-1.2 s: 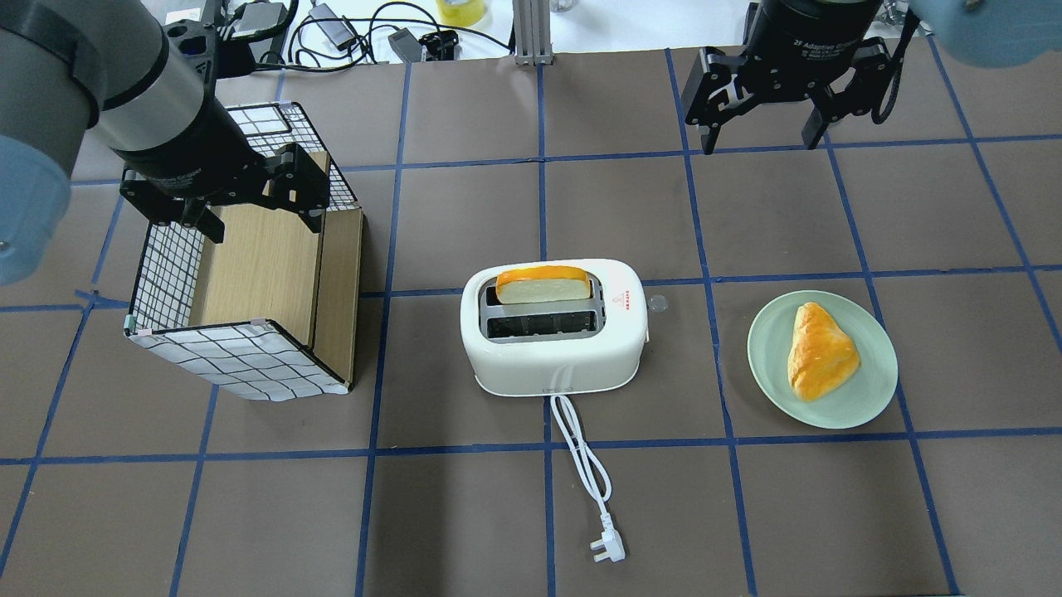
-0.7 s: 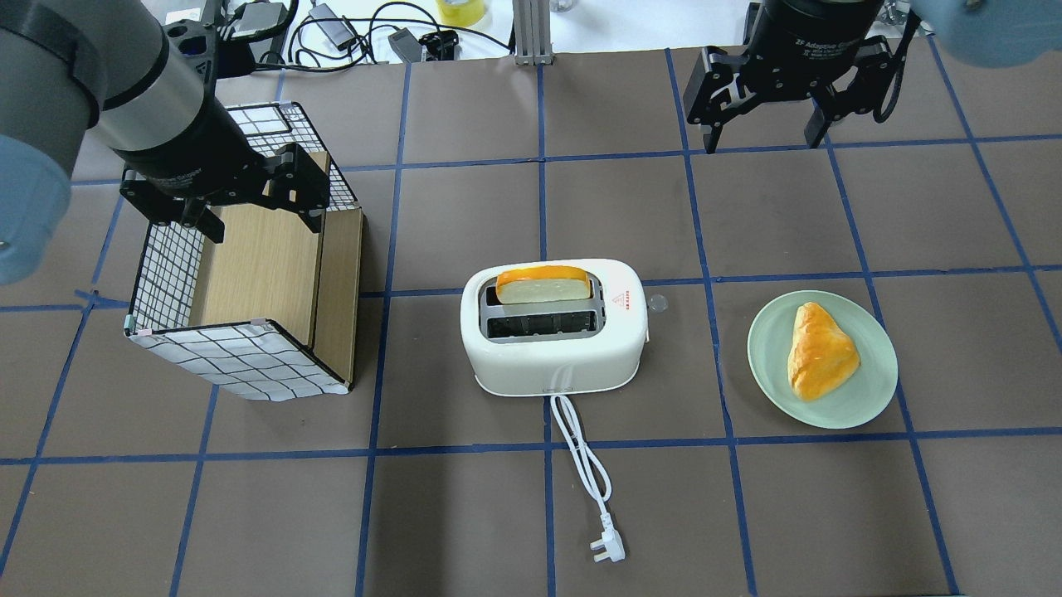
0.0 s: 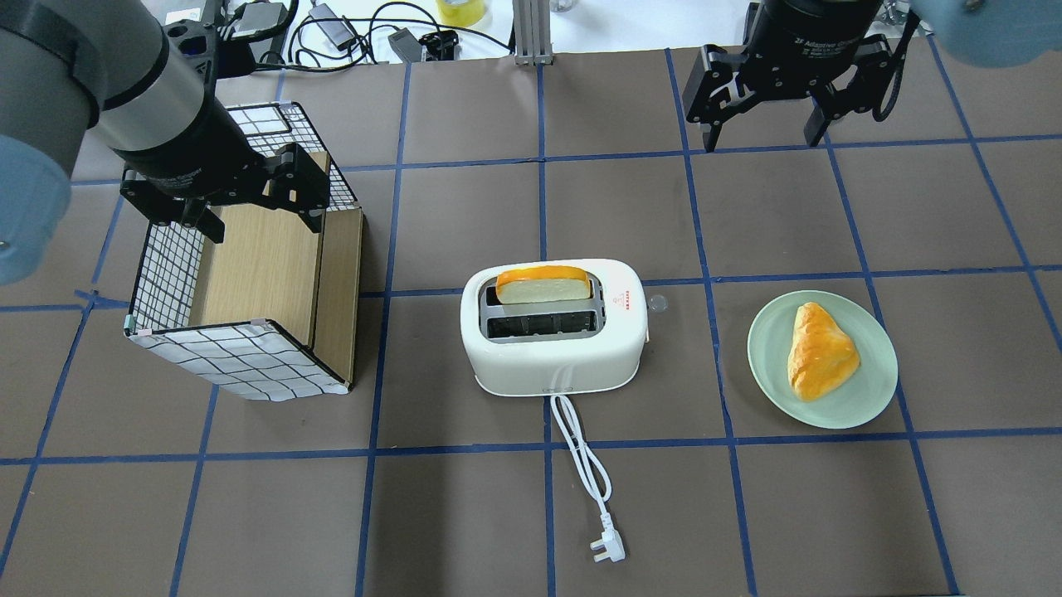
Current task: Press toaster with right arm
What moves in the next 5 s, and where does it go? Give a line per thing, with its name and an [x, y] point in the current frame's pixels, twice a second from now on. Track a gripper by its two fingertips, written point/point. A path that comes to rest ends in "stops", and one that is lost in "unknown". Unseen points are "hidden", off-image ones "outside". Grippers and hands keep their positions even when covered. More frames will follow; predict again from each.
robot's right gripper: [712, 144]/[807, 140] [714, 150]/[804, 146] [719, 205]/[734, 205] [704, 250]/[704, 250] [678, 277]/[678, 277] [667, 280]/[667, 280] [665, 287]/[665, 287] [666, 293]/[666, 293] [665, 298]/[665, 298] [663, 309]/[663, 309] [663, 308]/[663, 308]

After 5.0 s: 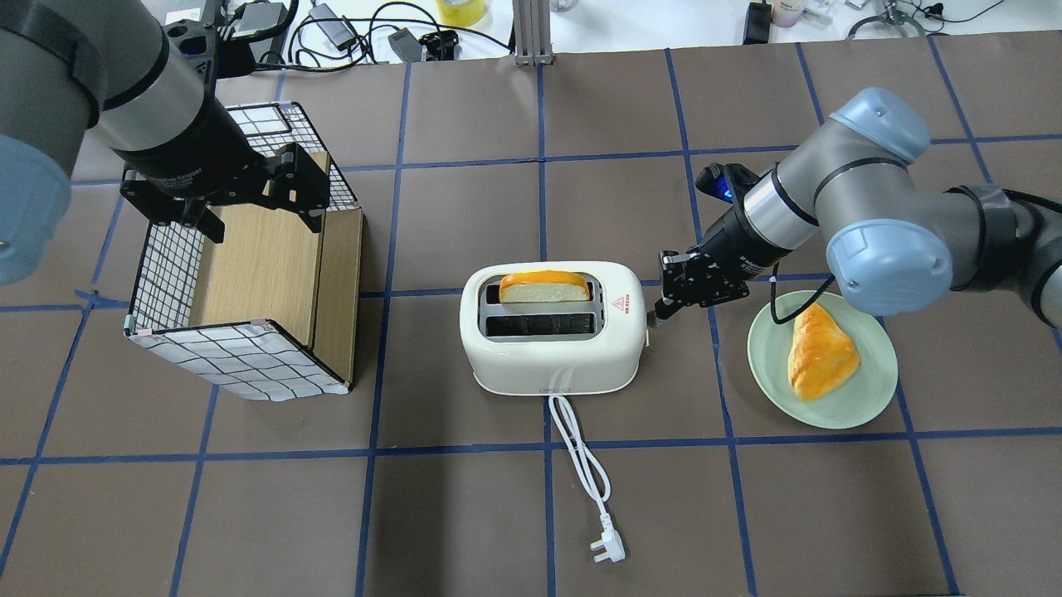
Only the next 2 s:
robot's right gripper: [663, 309]/[663, 309] [677, 279]/[677, 279] [730, 228]/[730, 228] [794, 186]/[795, 186] [768, 133]/[815, 136]

